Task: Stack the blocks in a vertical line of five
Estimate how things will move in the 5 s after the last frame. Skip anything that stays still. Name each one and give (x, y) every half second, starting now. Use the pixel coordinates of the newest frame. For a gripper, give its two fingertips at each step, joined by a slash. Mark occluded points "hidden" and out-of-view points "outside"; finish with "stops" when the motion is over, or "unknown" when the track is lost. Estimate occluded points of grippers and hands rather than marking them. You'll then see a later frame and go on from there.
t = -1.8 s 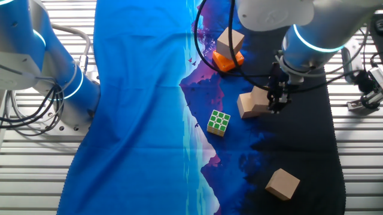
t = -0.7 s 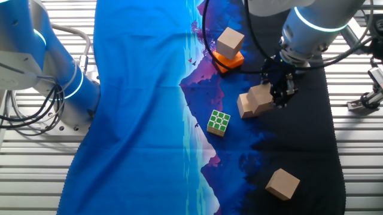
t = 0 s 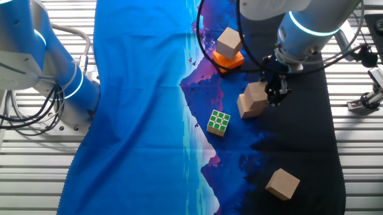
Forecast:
black robot gripper: (261, 86)/(270, 104) (259, 87)/(268, 106) (257, 87)/(269, 109) (258, 89)/(273, 116) (262, 100)/(278, 127) (261, 114)/(277, 139) (266, 130)/(288, 151) (269, 138)/(293, 155) (271, 132)/(294, 151) (267, 112)/(285, 128) (256, 85)/(270, 97)

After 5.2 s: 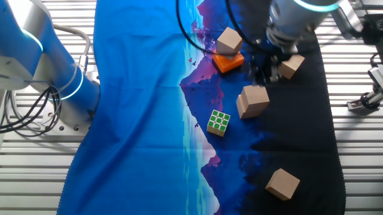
black robot gripper: (251, 76)/(263, 85) (248, 70)/(256, 78) (253, 86)/(263, 95) (258, 113)/(272, 124) (268, 148)/(283, 162) (275, 162)/(292, 183) (282, 164)/(304, 189) (286, 165)/(312, 194) (279, 167)/(304, 189) (270, 164)/(296, 189) (270, 163)/(296, 189)

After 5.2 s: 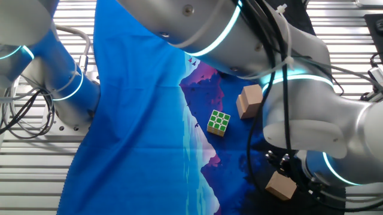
wooden block: (282, 185) (282, 185) (282, 185) (282, 185) (282, 185) (284, 186) (287, 183) (292, 177) (291, 154) (289, 136) (279, 114)
black robot gripper: (271, 163)/(296, 189) (269, 165)/(296, 190) (267, 168)/(295, 192) (268, 170)/(296, 193) (271, 172)/(296, 193) (275, 174)/(296, 192) (280, 170)/(302, 187) (287, 164)/(310, 181) (289, 139)/(312, 159) (288, 120)/(310, 142) (280, 100)/(297, 123)

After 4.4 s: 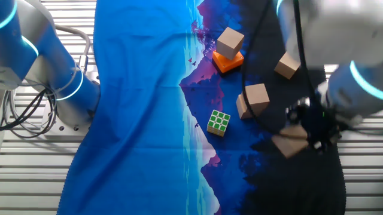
wooden block: (291, 140) (281, 118) (271, 96) (264, 84) (262, 86) stops
black robot gripper: (290, 124)/(313, 146) (282, 104)/(299, 127) (274, 83)/(286, 107) (268, 72)/(277, 95) (265, 74)/(275, 98) (263, 76)/(273, 99) (264, 73)/(273, 98) (264, 69)/(273, 97) (265, 57)/(272, 81) (269, 44)/(271, 62) (261, 36)/(261, 49)

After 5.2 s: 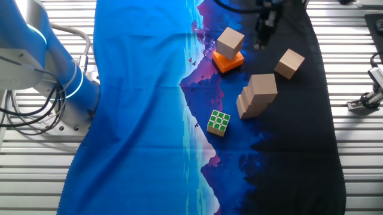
black robot gripper: (259, 35)/(258, 47) (257, 46)/(257, 58) (255, 55)/(257, 66) (267, 54)/(283, 81) (270, 57)/(290, 90) (270, 52)/(292, 87) (264, 35)/(276, 62) (253, 27)/(254, 42) (245, 29)/(247, 41) (238, 30)/(240, 41) (238, 30)/(240, 41)

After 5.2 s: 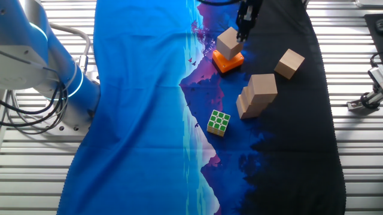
black robot gripper: (238, 30)/(240, 41) (239, 27)/(247, 41) (232, 17)/(257, 41) (228, 15)/(260, 40) (227, 14)/(261, 38) (228, 21)/(256, 42) (229, 29)/(251, 47) (228, 30)/(250, 49) stops

